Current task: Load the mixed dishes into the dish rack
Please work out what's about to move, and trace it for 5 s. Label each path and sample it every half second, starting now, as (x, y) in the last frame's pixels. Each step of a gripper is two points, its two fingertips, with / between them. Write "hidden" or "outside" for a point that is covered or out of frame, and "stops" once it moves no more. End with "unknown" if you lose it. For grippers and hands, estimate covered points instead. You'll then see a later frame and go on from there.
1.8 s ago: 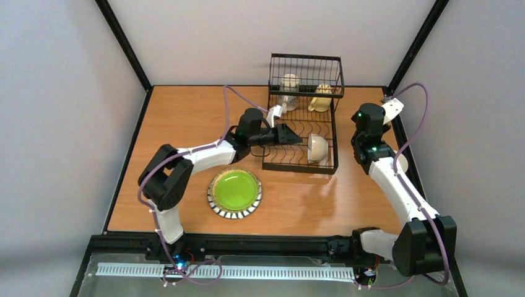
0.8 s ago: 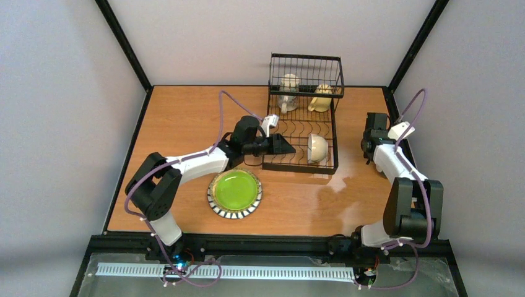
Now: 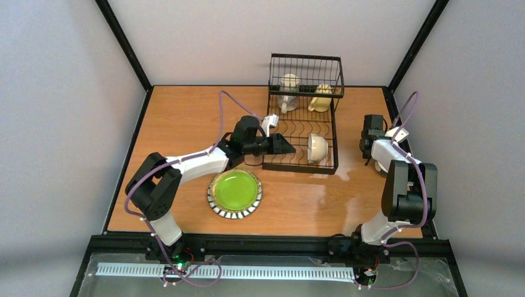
teal and white bowl: (389, 162) (386, 163) (386, 163) (386, 163) (385, 160) (383, 157) (382, 154) (369, 136) (356, 117) (343, 102) (328, 97)
left gripper: (296, 150)/(294, 152) (297, 151)/(296, 154) (298, 152)/(297, 155) (299, 151)/(298, 154) (299, 151)/(298, 154) (299, 151)/(297, 154) (299, 152)/(297, 154) (297, 145)/(295, 148) (296, 139)/(294, 142) (292, 132)/(290, 135) (285, 124)/(283, 127)
right gripper: (368, 156)/(380, 157) (370, 156)/(379, 157) (371, 156)/(378, 157) (372, 156)/(378, 157) (372, 154)/(377, 155) (371, 151)/(376, 152) (371, 148)/(375, 149) (363, 128)/(366, 131) (354, 108)/(358, 112) (338, 94)/(341, 99) (316, 94)/(320, 98)

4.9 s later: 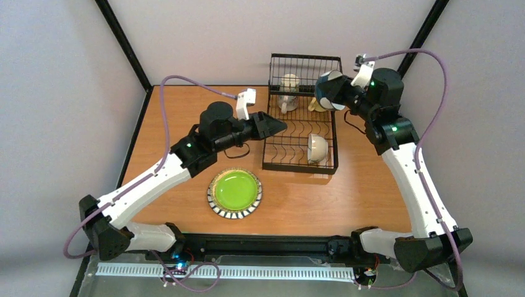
teal and white bowl: (332, 90) (312, 122) hidden (299, 148) (298, 148) (295, 148) (293, 149) (292, 150) (289, 148) (284, 144) (279, 139)
left gripper: (288, 126)/(285, 129) (274, 116)/(272, 120) (277, 121)/(274, 125) (279, 131)/(275, 135) (280, 134)/(276, 139) (281, 136)/(277, 140) (282, 138)/(277, 142) (283, 138)/(278, 143) (279, 137)/(274, 141) (275, 138)/(271, 142) (271, 138)/(267, 141)
right gripper: (321, 85)/(324, 90) (299, 127)/(303, 130) (295, 155)/(299, 154) (291, 161)/(295, 158) (289, 162)/(293, 159) (286, 162)/(291, 159) (284, 163)/(288, 159) (283, 163)/(287, 160) (282, 161)/(286, 157) (284, 156)/(285, 152) (286, 150)/(284, 146)

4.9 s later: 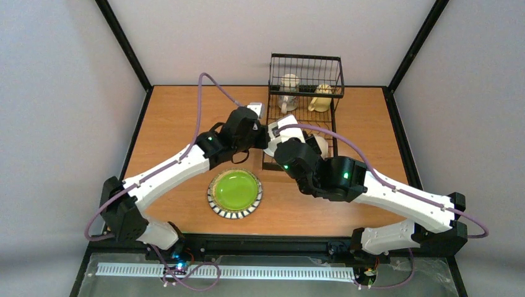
teal and white bowl: (280, 141) (274, 131) (271, 129) (271, 129) (271, 129) (271, 128) (269, 127) (271, 128) (274, 129) (281, 123) (293, 117)
left gripper: (272, 139)/(268, 143) (268, 130)/(264, 135) (264, 129)/(261, 133) (263, 129)/(260, 133) (263, 129)/(261, 133) (265, 130)/(262, 134) (263, 130)/(261, 134) (263, 126)/(259, 130) (259, 123)/(256, 127) (262, 121)/(259, 125) (274, 119)/(267, 127)
right gripper: (286, 153)/(285, 148) (285, 141)/(282, 137) (283, 138)/(280, 134) (283, 138)/(280, 134) (283, 138)/(279, 134) (282, 138)/(278, 133) (280, 136)/(277, 132) (281, 137)/(278, 133) (285, 136)/(282, 133) (294, 129)/(290, 128) (306, 121)/(302, 123)

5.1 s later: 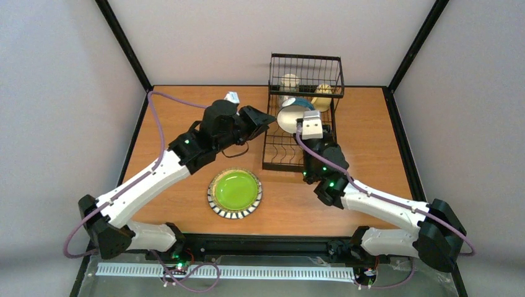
teal and white bowl: (295, 116) (301, 117) (303, 117) (303, 117) (304, 118) (305, 118) (306, 119) (307, 120) (308, 121) (307, 121) (301, 123)
left gripper: (277, 118)/(269, 127) (292, 109)/(286, 121) (293, 102)/(287, 114) (302, 102)/(296, 114) (309, 102)/(303, 115) (313, 104)/(307, 116) (317, 106)/(310, 117) (319, 107)/(312, 118) (320, 108)/(313, 117) (317, 111)/(312, 116) (310, 115)/(306, 120)
right gripper: (308, 120)/(304, 122) (314, 120)/(310, 122) (316, 121)/(312, 123) (316, 121)/(312, 123) (317, 120)/(313, 123) (319, 119)/(315, 122) (321, 117)/(317, 121) (322, 118)/(318, 121) (323, 118)/(318, 122) (326, 121)/(315, 123) (335, 123)/(321, 124)

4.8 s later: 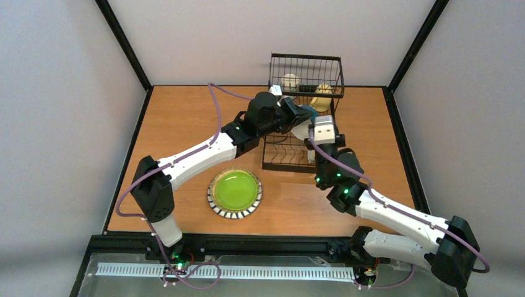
teal and white bowl: (304, 122) (295, 125) (286, 130) (298, 136) (295, 139) (293, 142) (291, 143) stops
left gripper: (313, 113)/(309, 118) (305, 118)/(302, 122) (295, 126)/(293, 129) (300, 135)/(298, 138) (295, 138)/(293, 140) (291, 141)/(290, 143) (289, 141)/(288, 143) stops
right gripper: (331, 123)/(317, 124) (340, 122)/(326, 123) (353, 114)/(342, 110) (360, 111)/(347, 107) (357, 108)/(344, 105) (354, 105)/(341, 104) (348, 104)/(335, 104) (342, 104)/(330, 105) stops

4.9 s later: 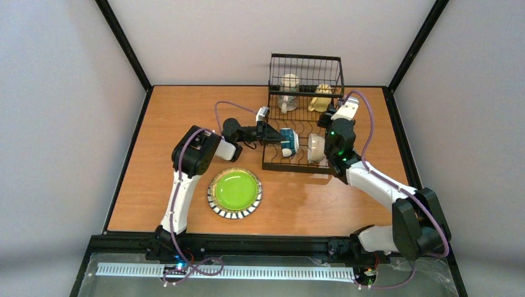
teal and white bowl: (289, 142) (287, 144) (285, 145) (285, 145) (284, 145) (282, 146) stops
left gripper: (287, 138)/(285, 141) (285, 140)/(283, 143) (283, 143)/(281, 145) (283, 144)/(281, 146) (281, 144)/(280, 146) (281, 144)/(279, 147) (279, 144)/(277, 147) (278, 143)/(276, 147) (280, 140)/(276, 144) (278, 138)/(275, 141) (274, 134)/(272, 137)

